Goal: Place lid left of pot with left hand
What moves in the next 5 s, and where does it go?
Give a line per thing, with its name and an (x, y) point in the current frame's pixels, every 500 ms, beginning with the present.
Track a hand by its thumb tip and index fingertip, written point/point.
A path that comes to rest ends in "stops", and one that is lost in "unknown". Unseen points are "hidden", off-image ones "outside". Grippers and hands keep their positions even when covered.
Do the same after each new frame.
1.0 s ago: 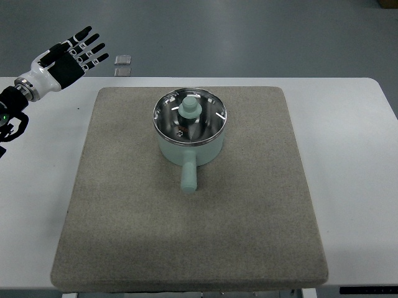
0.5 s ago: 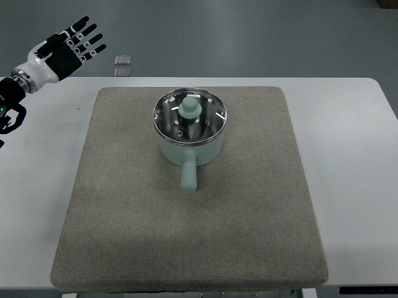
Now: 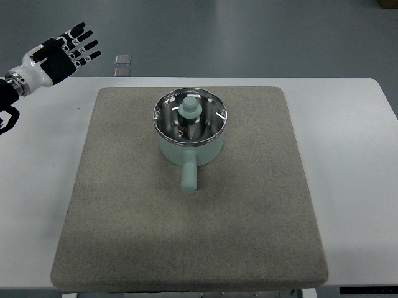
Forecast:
black and white five-fingered robot hand: (63, 42)/(84, 24) (95, 46)/(92, 31) (120, 54)/(130, 14) (144, 72)/(169, 23) (167, 102)/(209, 68) (177, 118)/(222, 90) (176, 120)/(220, 94) (175, 119)/(214, 99) (174, 117)/(208, 101) (177, 114)/(203, 103) (183, 110)/(198, 105)

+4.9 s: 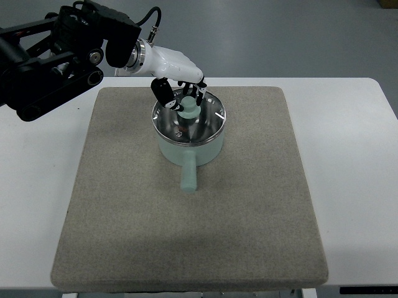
glass lid with mint green knob: (189, 116) (189, 116) (189, 115) (173, 102) (146, 82) (114, 102) (104, 133) (112, 137) (116, 134) stops
black and white five-fingered robot hand: (183, 110)/(198, 105) (183, 110)/(198, 106) (183, 110)/(198, 105) (167, 97)/(182, 91) (139, 76)/(154, 68) (107, 96)/(121, 88) (98, 128)/(111, 120) (103, 135)/(125, 114) (117, 126)/(138, 81) (103, 50)/(103, 15) (46, 47)/(70, 17)

